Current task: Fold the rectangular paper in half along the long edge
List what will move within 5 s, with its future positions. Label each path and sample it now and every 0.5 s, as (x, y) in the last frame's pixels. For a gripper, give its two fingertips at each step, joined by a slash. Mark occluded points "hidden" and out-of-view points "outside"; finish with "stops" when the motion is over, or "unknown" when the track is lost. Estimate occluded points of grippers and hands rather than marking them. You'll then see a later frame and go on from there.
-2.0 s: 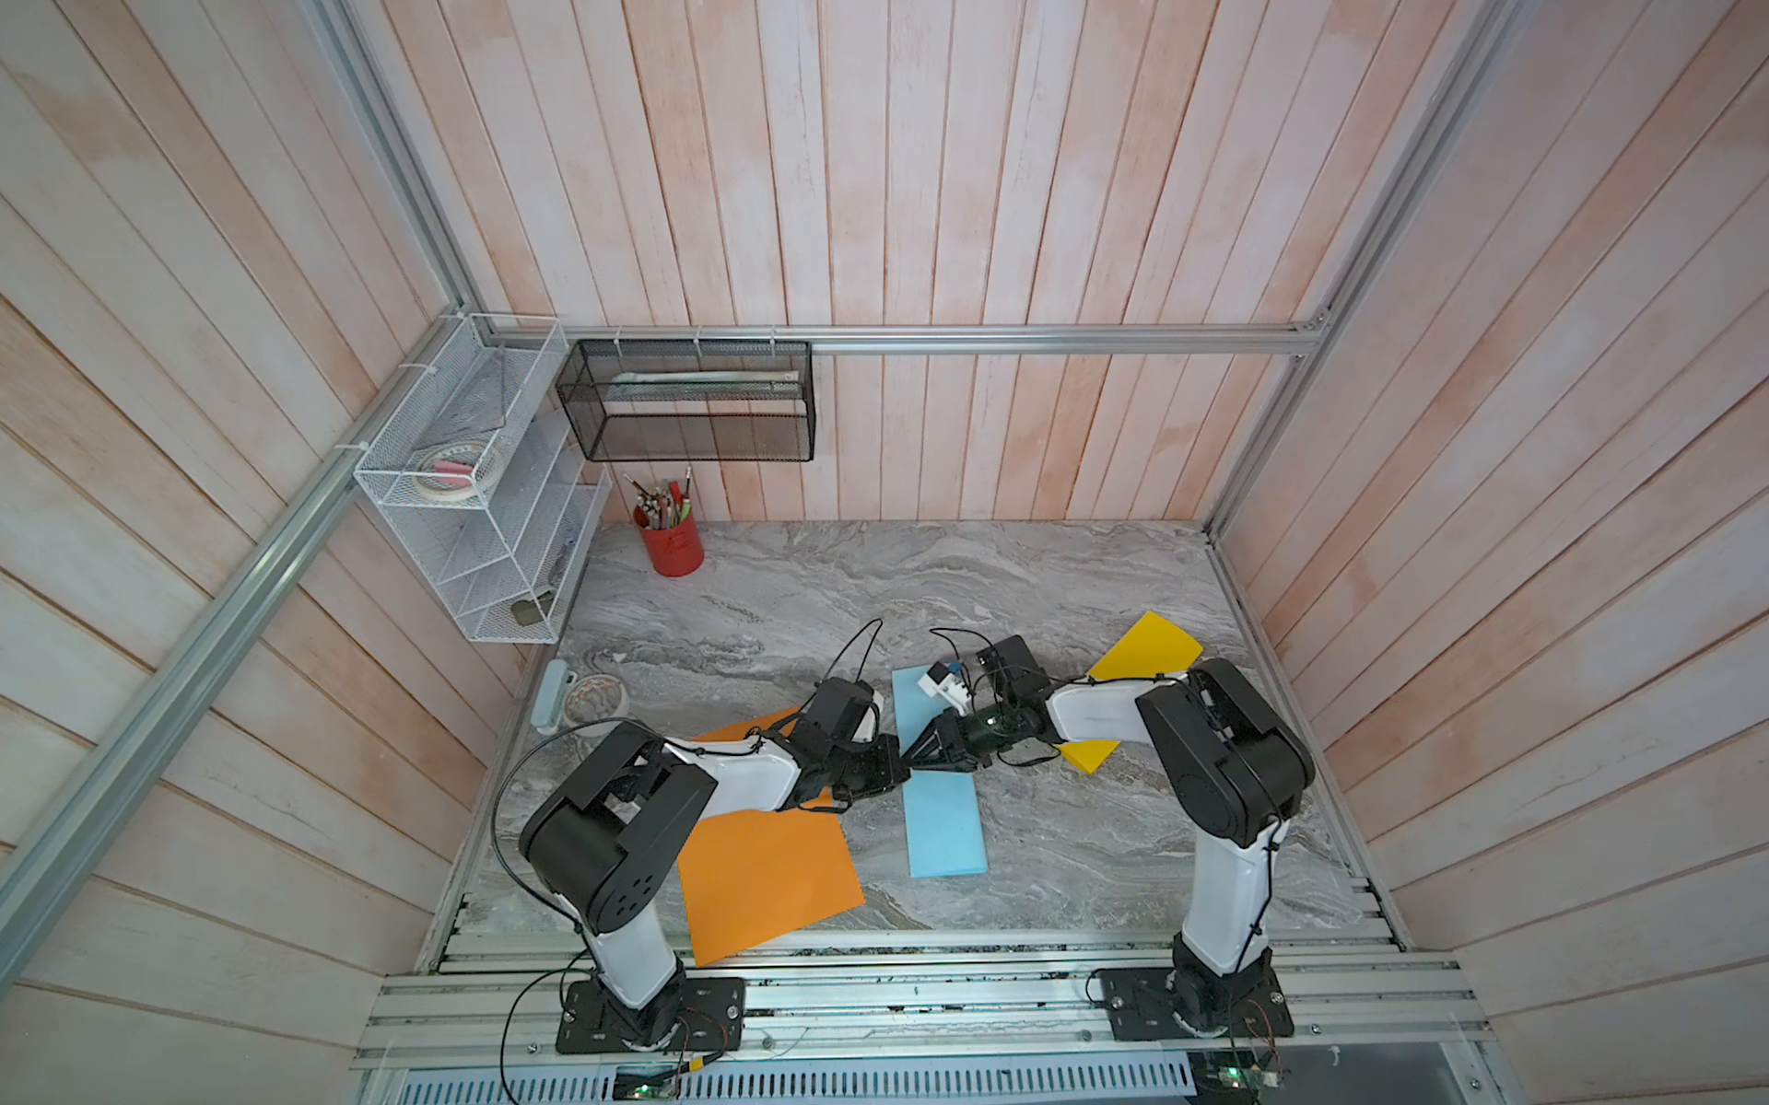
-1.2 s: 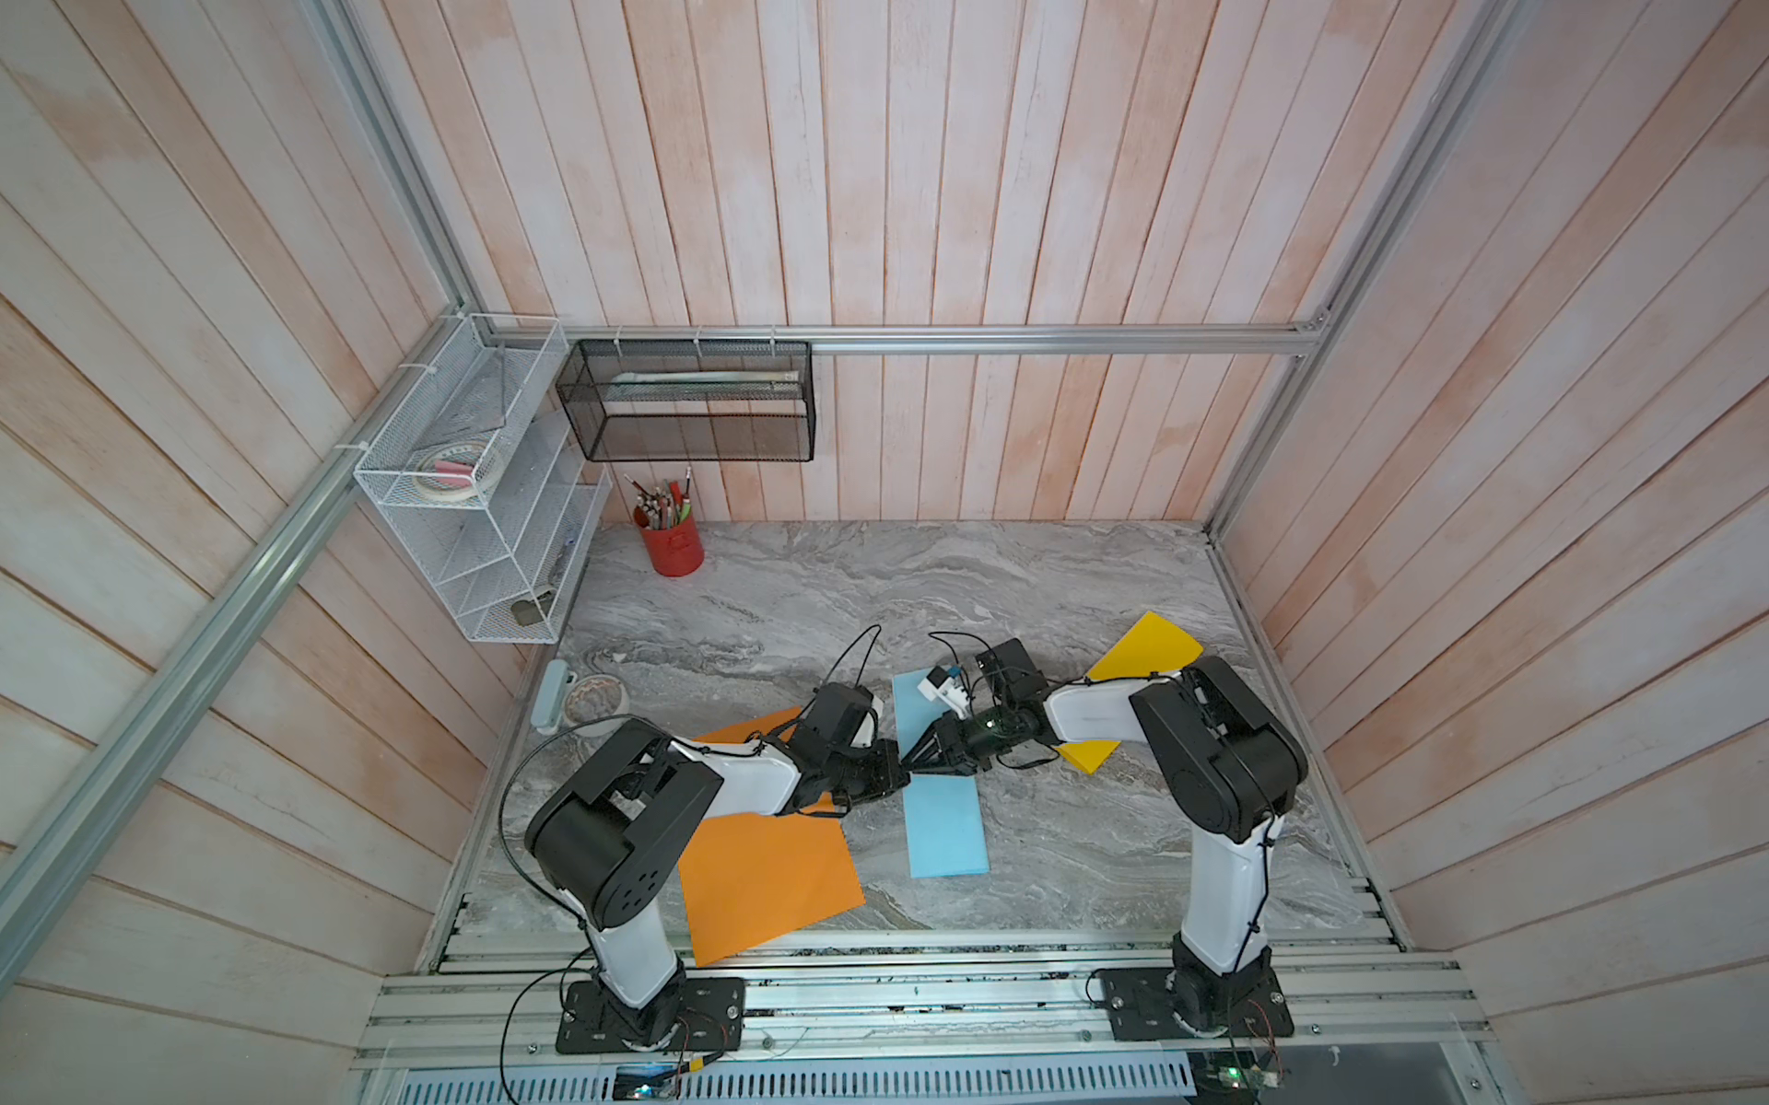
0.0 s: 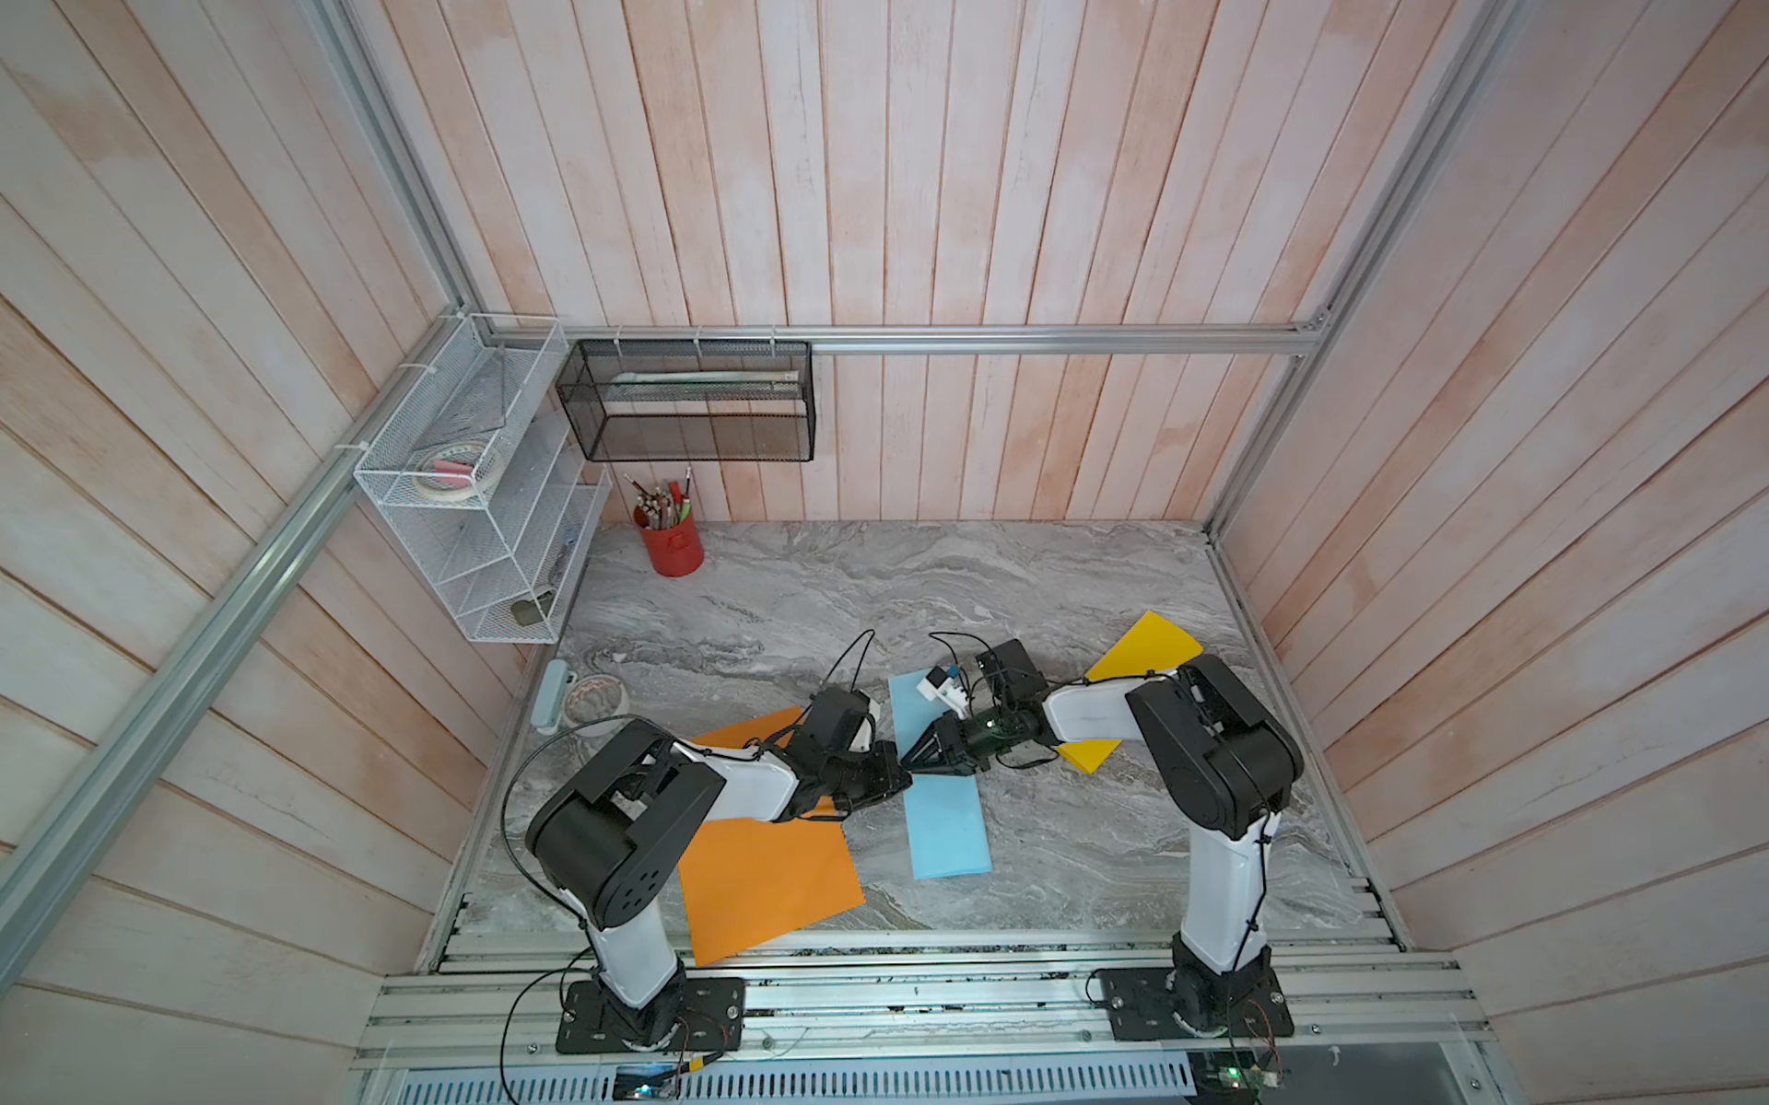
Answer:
robot's right gripper: (902, 766)/(910, 770) (902, 750)/(910, 755) (946, 718)/(948, 719) (959, 754)/(959, 754) (970, 759)/(970, 759) (975, 740)/(975, 741) (981, 762)/(981, 762) (987, 755)/(988, 755) (987, 798)/(988, 798) (990, 776)/(991, 777) (995, 827)/(996, 828)

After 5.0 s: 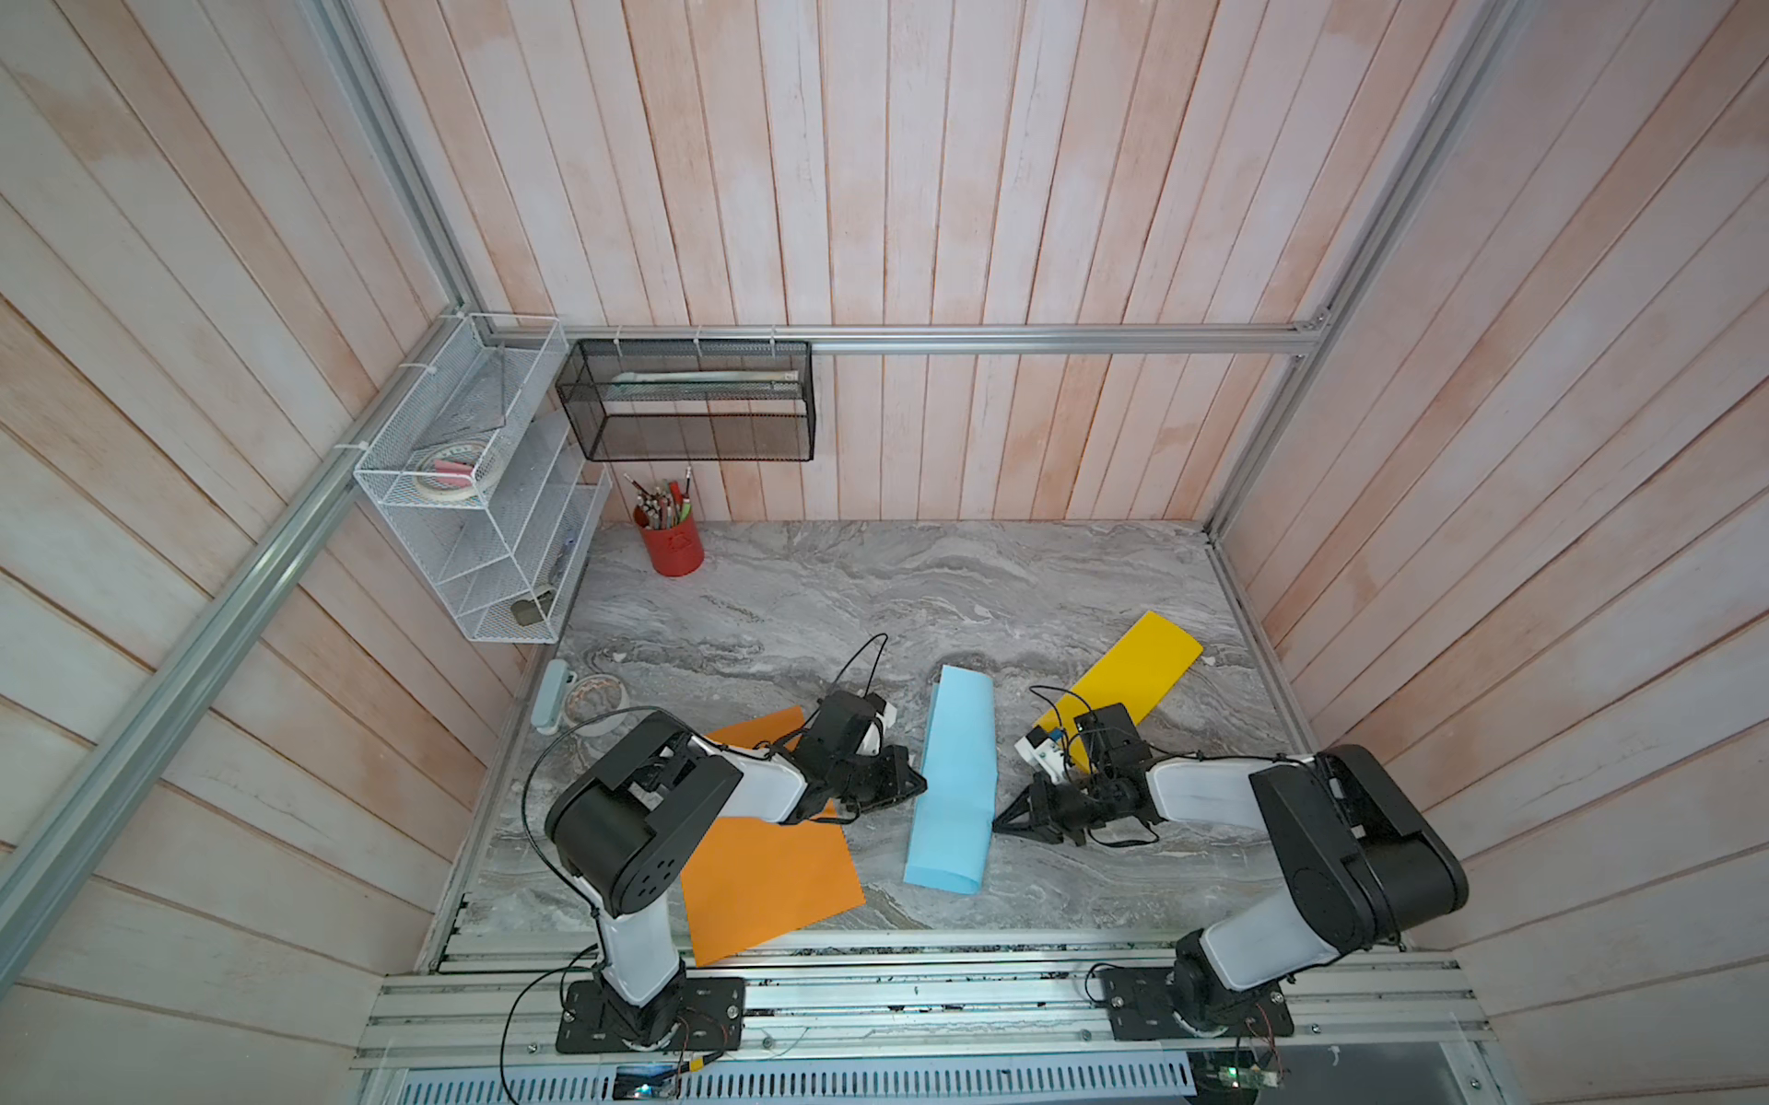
robot's left gripper: (924, 786)/(924, 786) (924, 786)/(925, 786) (929, 770)/(929, 770) (934, 757)/(934, 757) (932, 766)/(933, 766) (932, 767)/(932, 767) (931, 768)/(931, 768) (927, 774)/(928, 774) (934, 773)/(934, 773) (934, 775)/(934, 775) (923, 747)/(923, 747)
robot's right gripper: (995, 827)/(996, 828) (983, 798)/(984, 799) (982, 757)/(993, 762) (980, 765)/(988, 768) (976, 764)/(984, 767) (977, 768)/(986, 770) (977, 771)/(988, 774) (978, 739)/(991, 741) (962, 747)/(972, 749) (964, 755)/(974, 756) (963, 765)/(973, 766)

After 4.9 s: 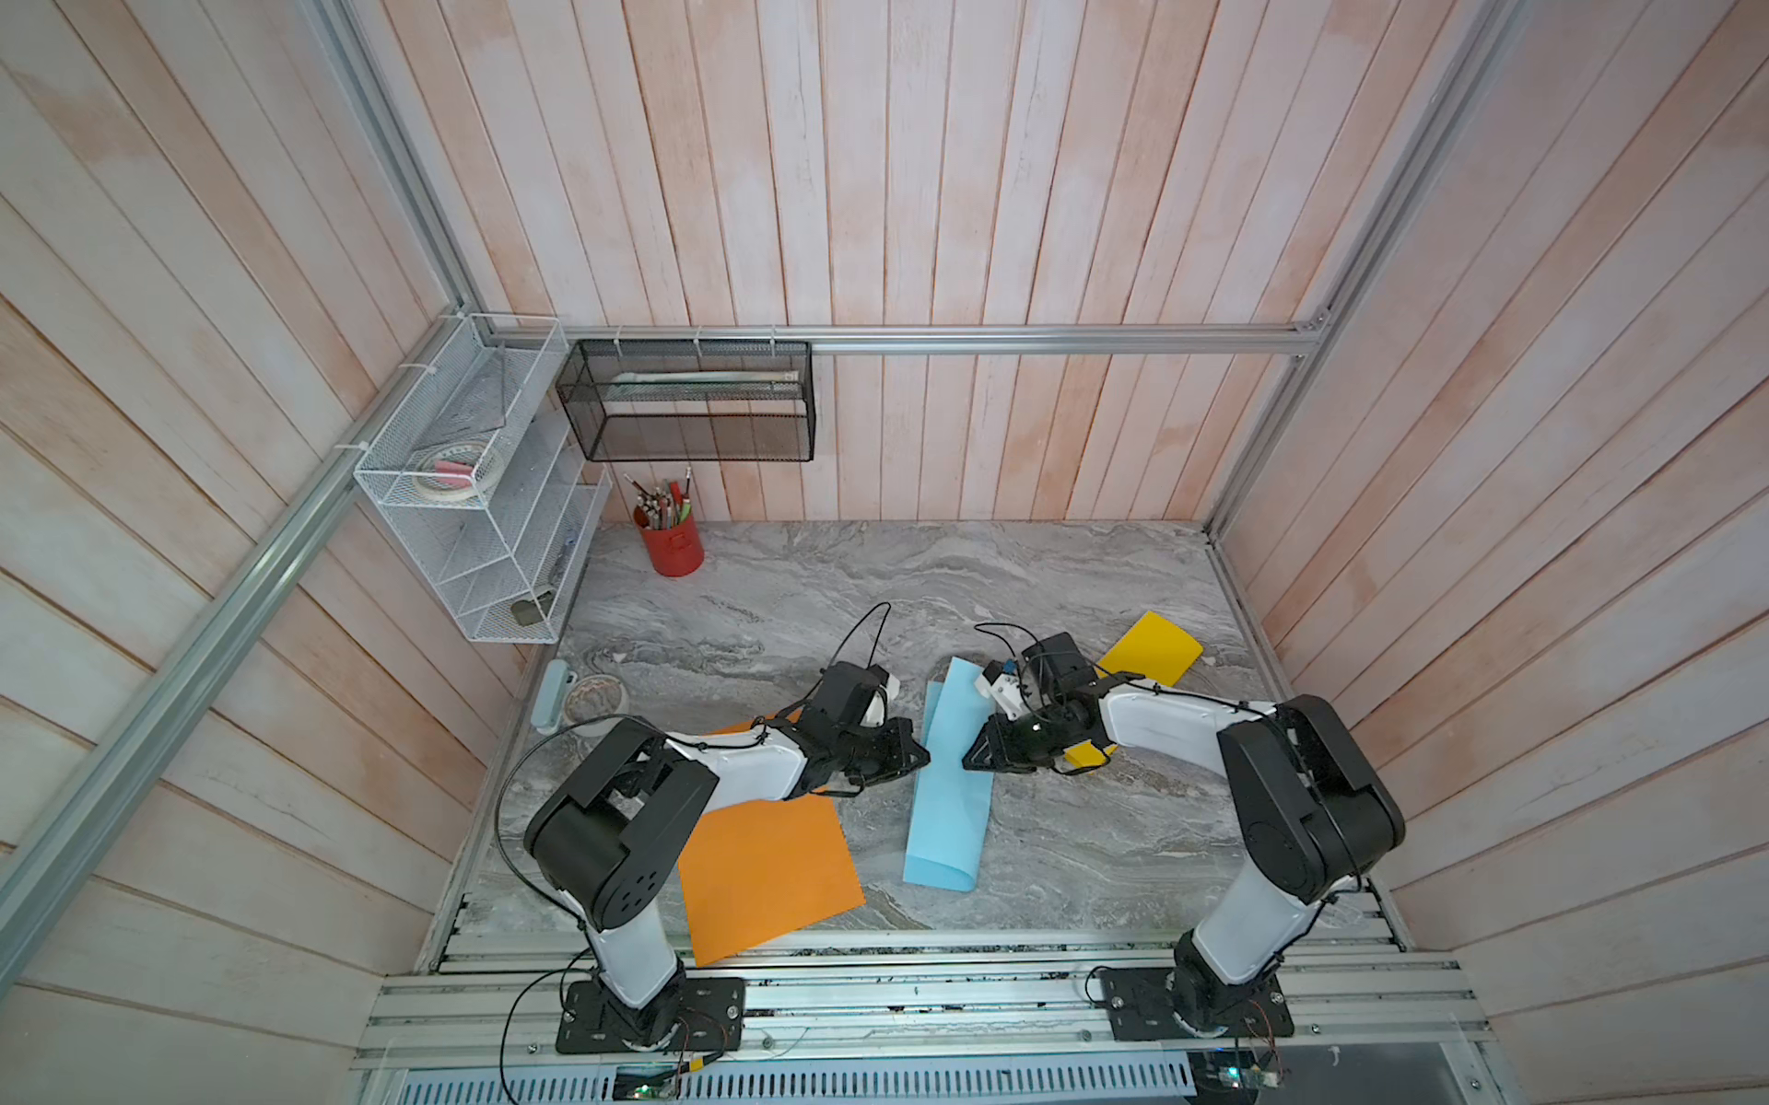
robot's right gripper: (964, 764)/(974, 765) (955, 777)/(965, 778) (952, 782)/(962, 782) (950, 788)/(959, 788) (946, 789)/(956, 789) (951, 772)/(958, 772) (991, 712)/(993, 713) (985, 738)/(987, 739) stops

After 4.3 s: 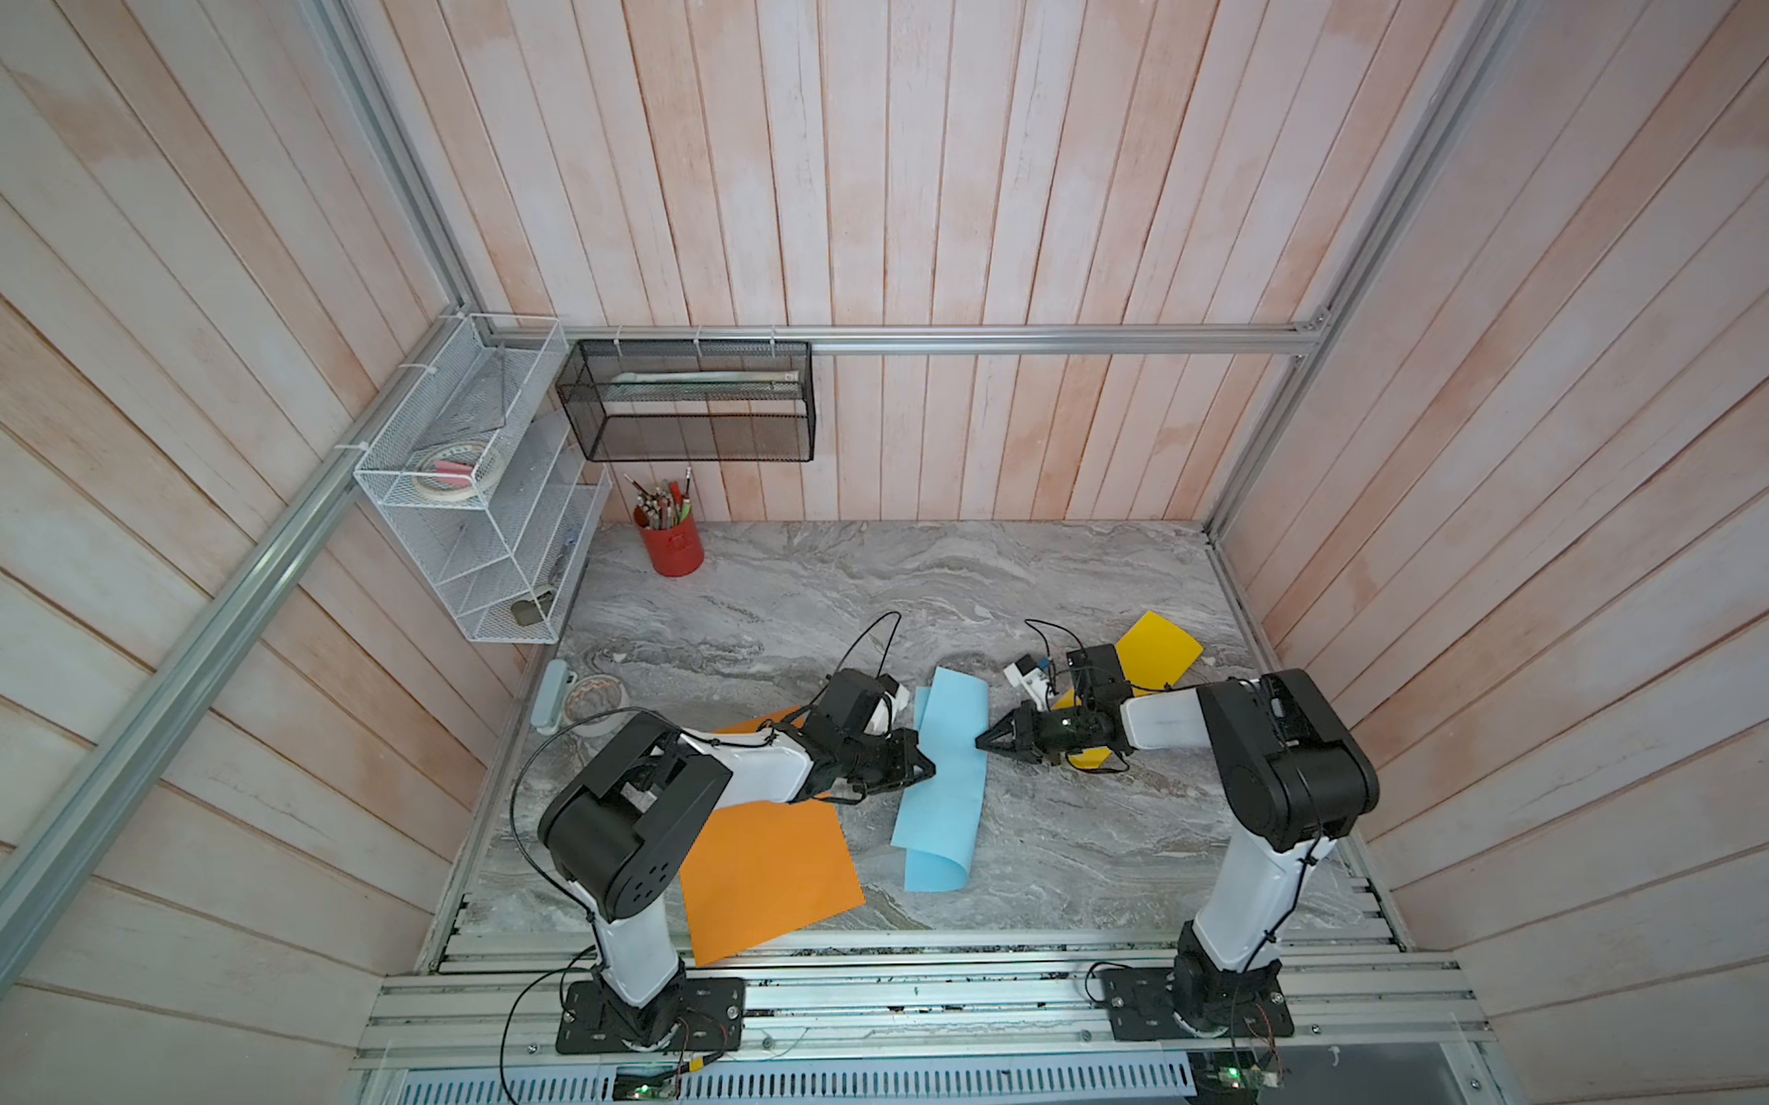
robot's left gripper: (933, 770)/(933, 769) (910, 742)/(918, 740) (912, 744)/(920, 742) (911, 763)/(911, 763) (912, 762)/(913, 762) (920, 758)/(921, 758) (926, 743)/(927, 742) (921, 695)/(921, 695) (884, 738)/(884, 738) (880, 769)/(880, 769) (886, 769)/(886, 769)

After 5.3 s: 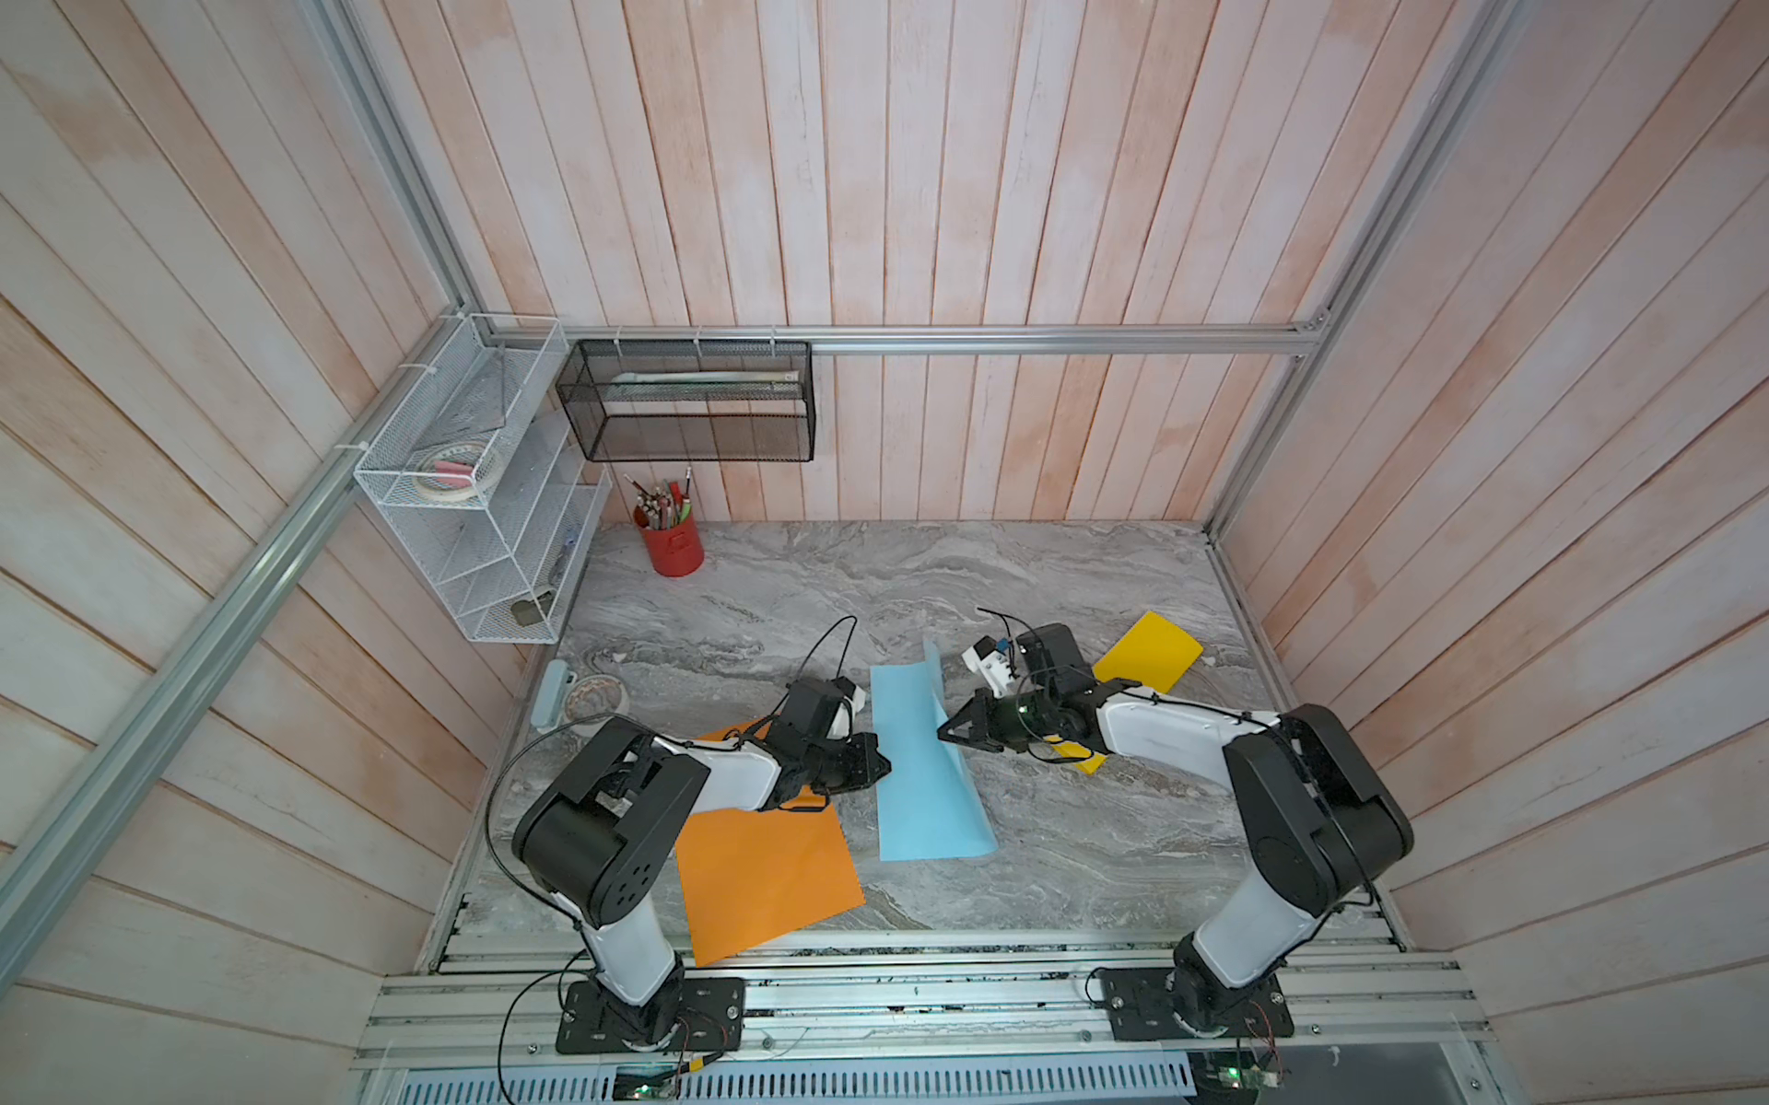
robot's right gripper: (940, 733)/(940, 733) (907, 736)/(907, 736) (892, 744)/(892, 744) (888, 741)/(888, 741) (888, 741)/(888, 741) (880, 735)/(888, 740) (880, 739)/(888, 743) (884, 748)/(891, 752) stops

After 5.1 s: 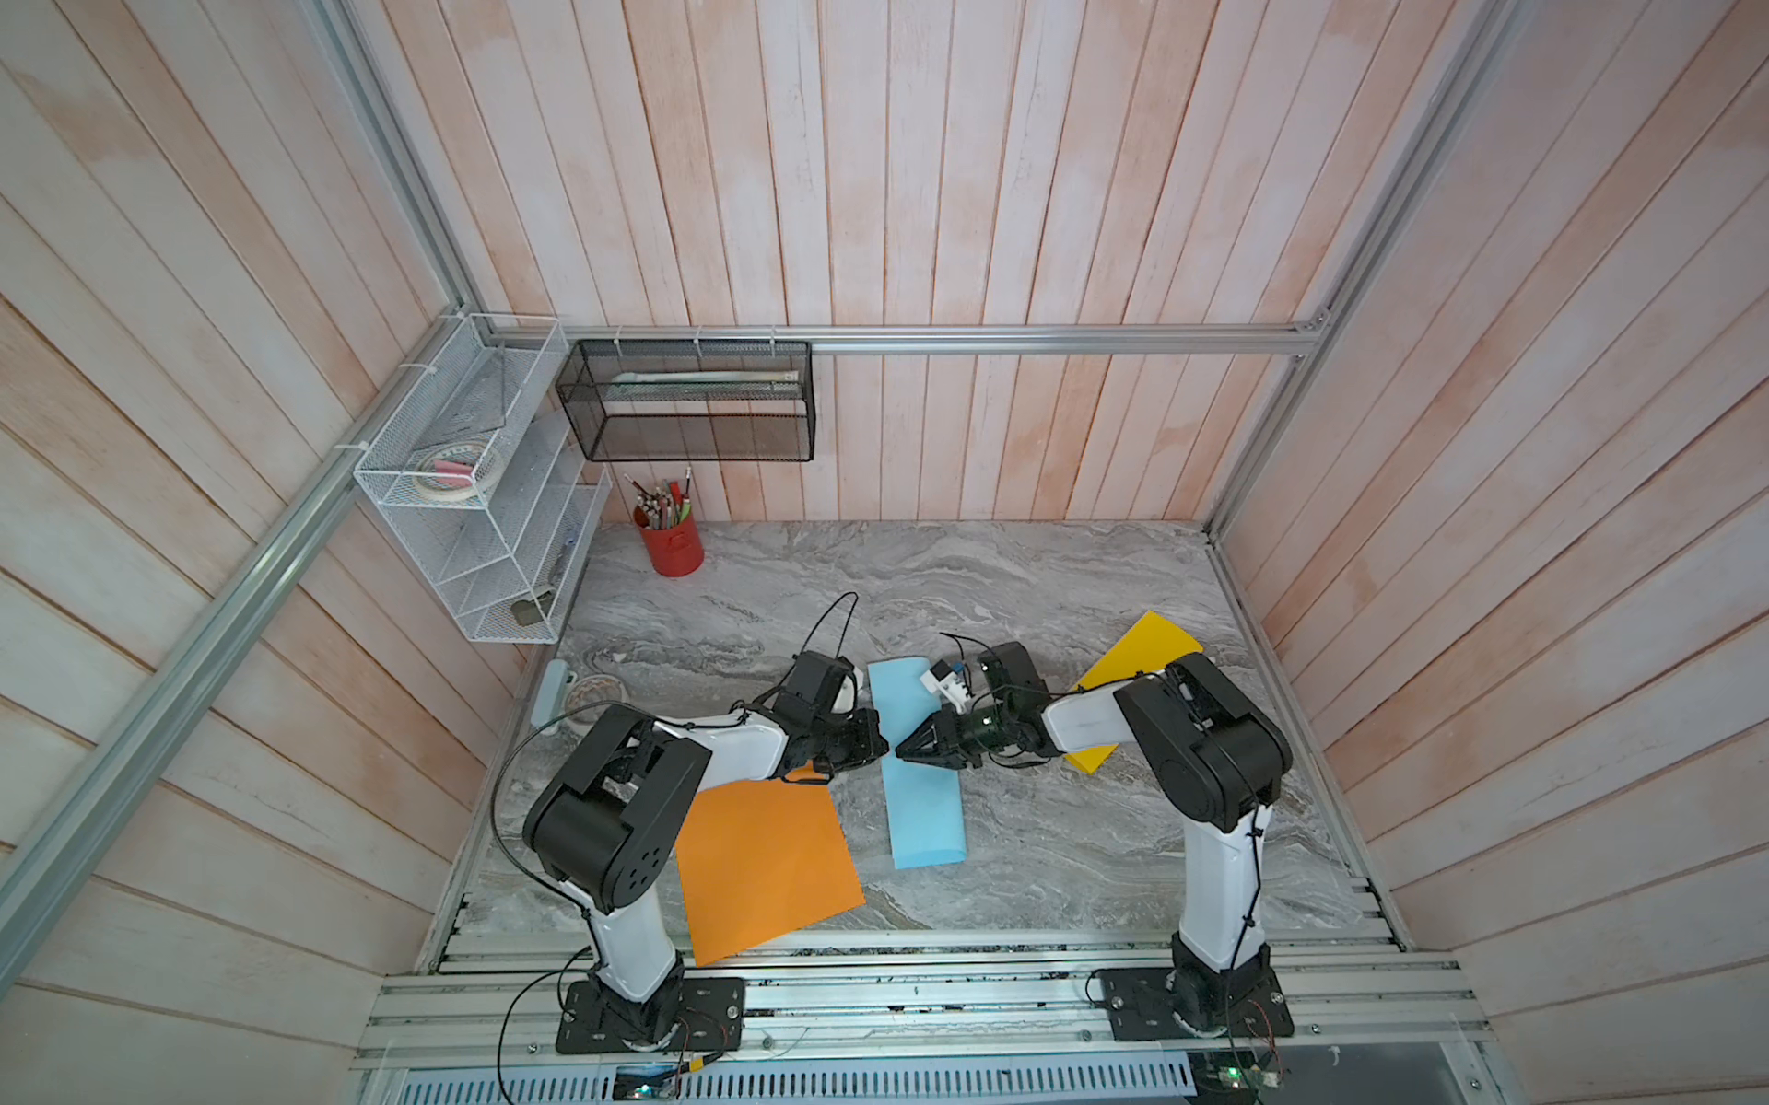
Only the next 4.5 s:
robot's right gripper: (897, 753)/(903, 757) (898, 754)/(903, 757) (922, 710)/(923, 711) (951, 789)/(951, 789) (971, 783)/(971, 783) (963, 809)/(963, 809) (967, 796)/(967, 796) (969, 836)/(969, 836) (966, 815)/(966, 815) (975, 856)/(975, 856)

